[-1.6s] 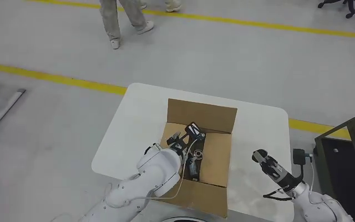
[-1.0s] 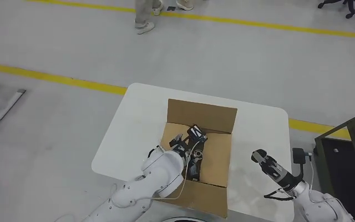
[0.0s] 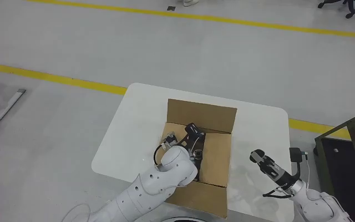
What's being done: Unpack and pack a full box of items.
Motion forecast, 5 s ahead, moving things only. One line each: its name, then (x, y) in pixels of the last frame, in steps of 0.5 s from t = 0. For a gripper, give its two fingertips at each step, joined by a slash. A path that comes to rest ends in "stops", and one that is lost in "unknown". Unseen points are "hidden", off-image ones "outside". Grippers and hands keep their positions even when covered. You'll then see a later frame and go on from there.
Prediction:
cardboard box: (195, 155) (196, 155) (200, 155) (204, 156) stops
small white spray bottle: (192, 166) (193, 165) (196, 164) (202, 165) stops
round metal flange: (198, 154) (200, 154) (203, 155) (207, 156) stops
robot's left gripper: (166, 132)/(184, 154) (174, 138)/(174, 139) (180, 140)/(181, 141) (170, 137)/(178, 139) (139, 129)/(170, 140) (126, 131)/(156, 145) (129, 134)/(158, 147) (142, 122)/(175, 138) (193, 139)/(221, 163) (198, 144)/(224, 168) (204, 152)/(231, 165)
robot's right gripper: (250, 153)/(250, 153) (250, 152)/(250, 152) (255, 147)/(256, 147) (256, 145)/(256, 145) (247, 147)/(247, 146) (242, 148)/(243, 148) (244, 148)/(244, 148) (258, 142)/(259, 142) (260, 145)/(260, 145) (258, 148)/(259, 148) (254, 149)/(254, 149)

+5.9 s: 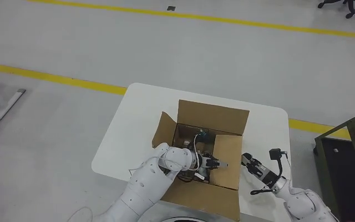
robot's left gripper: (204, 161)/(228, 166) (211, 161)/(234, 164) (224, 157)/(247, 162) (237, 155)/(264, 169) (247, 158)/(274, 177) (243, 160)/(270, 178) (244, 161)/(271, 179) (244, 157)/(271, 174) (219, 140)/(246, 157) (209, 141)/(237, 157) (201, 143)/(229, 159)
robot's right gripper: (239, 156)/(239, 156) (238, 157)/(238, 157) (238, 156)/(239, 156) (262, 147)/(262, 147) (276, 146)/(278, 146) (278, 145)/(279, 146) (265, 145)/(265, 146) (262, 146)/(262, 147) (265, 145)/(265, 146) (273, 142)/(274, 143) (285, 142)/(290, 135)

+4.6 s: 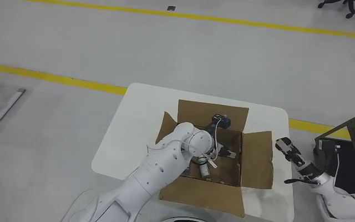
clear water bottle with blue label: (187, 159) hidden hidden (187, 159) (187, 159) hidden hidden (197, 154) (196, 145) (182, 133) (166, 121)
robot's left gripper: (209, 141)/(237, 157) (195, 143)/(222, 159) (183, 154)/(211, 166) (178, 155)/(206, 166) (172, 156)/(199, 166) (173, 157)/(198, 167) (178, 159)/(190, 164) (188, 151)/(201, 157) (191, 146)/(205, 152) (192, 146)/(206, 152) (176, 130)/(191, 135)
robot's right gripper: (277, 142)/(279, 141) (284, 141)/(289, 134) (276, 140)/(276, 140) (274, 139)/(274, 139) (270, 141)/(270, 141) (270, 141)/(270, 140) (270, 140)/(270, 140) (284, 146)/(296, 140) (254, 156)/(264, 150) (258, 147)/(259, 147) (265, 144)/(265, 144)

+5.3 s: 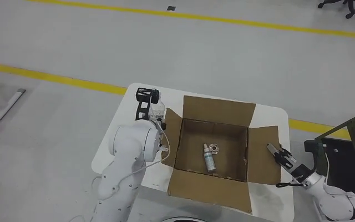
cardboard box: (215, 151) (218, 150) (219, 150) (219, 150) (223, 150) (223, 150) (223, 150) (221, 150) (220, 150) (218, 151) (217, 152)
clear water bottle with blue label: (156, 114) hidden hidden hidden hidden hidden (145, 160) stops
robot's left gripper: (147, 119)/(163, 121) (123, 140)/(138, 142) (137, 158)/(150, 162) (137, 159)/(150, 163) (136, 158)/(147, 163) (135, 158)/(146, 163) (129, 155)/(155, 165) (121, 137)/(153, 142) (143, 129)/(174, 131) (158, 132)/(186, 136) (163, 136)/(188, 140)
robot's right gripper: (267, 145)/(267, 144) (268, 145)/(269, 145) (270, 146)/(270, 145) (270, 147)/(270, 147) (275, 146)/(275, 146) (274, 146)/(274, 146) (273, 146)/(273, 146) (271, 145)/(271, 145) (270, 145)/(270, 145) (269, 147)/(269, 147) (268, 149)/(268, 149)

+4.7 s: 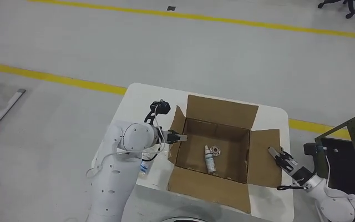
cardboard box: (217, 151) (217, 152) (219, 153) (220, 155) (221, 158) stops
small white spray bottle: (210, 160) (210, 161) (210, 160) (211, 161) (211, 166) stops
robot's left gripper: (159, 133)/(188, 139) (170, 138)/(184, 141) (177, 141)/(178, 141) (176, 146)/(177, 146) (176, 150)/(176, 150) (149, 141)/(178, 145) (129, 134)/(162, 137) stops
robot's right gripper: (268, 148)/(268, 148) (268, 149)/(269, 149) (269, 151)/(269, 150) (271, 152)/(272, 152) (270, 154)/(271, 154) (277, 151)/(293, 141) (238, 160)/(253, 144) (234, 156)/(234, 155) (221, 156)/(221, 156) (214, 154)/(214, 154) (214, 159)/(214, 159)

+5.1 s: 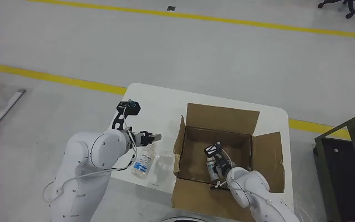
small white spray bottle: (212, 168) (212, 168) (212, 168) (212, 167) (213, 162) (222, 146) (243, 131) (279, 126) (314, 161) (286, 184) (276, 190)
robot's right gripper: (215, 161)/(215, 161) (210, 169)/(220, 163) (206, 171)/(219, 165) (204, 173)/(217, 166) (206, 165)/(212, 162) (215, 143)/(223, 140) (219, 142)/(227, 139) (275, 122)/(285, 120) (308, 166)/(319, 167) (277, 188)/(286, 188) (264, 189)/(272, 189)

